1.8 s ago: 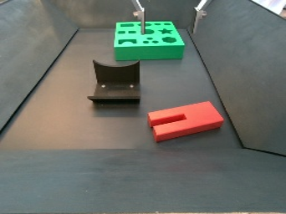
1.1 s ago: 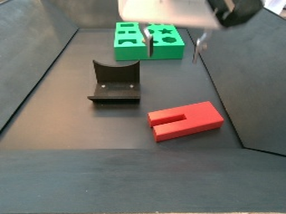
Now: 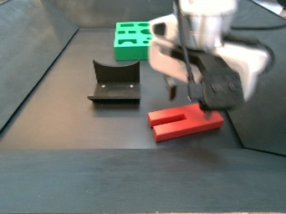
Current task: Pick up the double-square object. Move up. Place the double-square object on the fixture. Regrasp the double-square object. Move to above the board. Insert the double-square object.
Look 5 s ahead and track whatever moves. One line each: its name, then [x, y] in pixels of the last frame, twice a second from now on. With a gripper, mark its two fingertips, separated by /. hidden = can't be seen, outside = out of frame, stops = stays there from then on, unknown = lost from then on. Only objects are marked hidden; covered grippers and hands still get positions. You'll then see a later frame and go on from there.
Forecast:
red double-square peg: [186, 121] [186, 121] [181, 122] [180, 120] [180, 118] [181, 112] [183, 100] [185, 85] [189, 67] [182, 39] [171, 15]
gripper: [174, 101]/[205, 117] [189, 110]/[219, 127] [182, 107]/[209, 126] [188, 108]/[200, 116] [188, 108]/[200, 116] [188, 102]/[201, 110] [191, 90]/[204, 98] [194, 76]/[208, 84] [199, 57]/[215, 65] [199, 35]/[218, 42] [173, 7]/[192, 12]

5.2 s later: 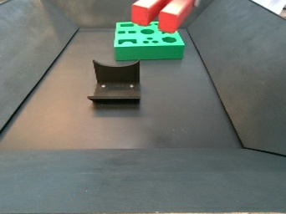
red double-square peg: [166, 6] [156, 1] [144, 16] [133, 24] [124, 26] [120, 32] [119, 51] [118, 62] [117, 65] [117, 68] [117, 68]
gripper: outside/[185, 3] outside [137, 1]/[155, 2] [124, 13]/[140, 14] [115, 12]/[131, 12] [110, 13]/[126, 12] [111, 36]/[126, 36] [106, 51]/[131, 51] [100, 34]/[132, 35] [96, 9]/[132, 10] outside

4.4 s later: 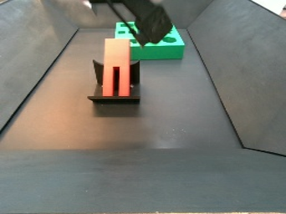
red double-square peg: [117, 68] [117, 68] [117, 68] [117, 68] [117, 68] [117, 68] [117, 68] [117, 68] [117, 68] [116, 66] [115, 59]
gripper: [96, 12]/[132, 13] outside outside outside outside outside outside outside [96, 22]/[132, 19] [99, 48]/[131, 45] [109, 51]/[123, 50]

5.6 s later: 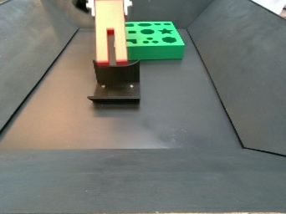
red double-square peg: [110, 30] [106, 4] hidden hidden hidden hidden hidden hidden hidden hidden [122, 1]
gripper: [103, 19]/[119, 19] outside outside outside outside outside outside outside outside outside outside

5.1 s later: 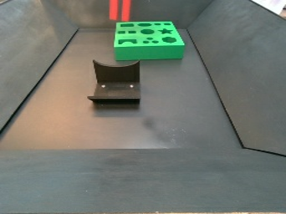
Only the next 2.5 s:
red double-square peg: [120, 1] [123, 7] [128, 10] [130, 12] [130, 13] [130, 15]
gripper: outside outside outside outside outside [124, 1]/[135, 2]

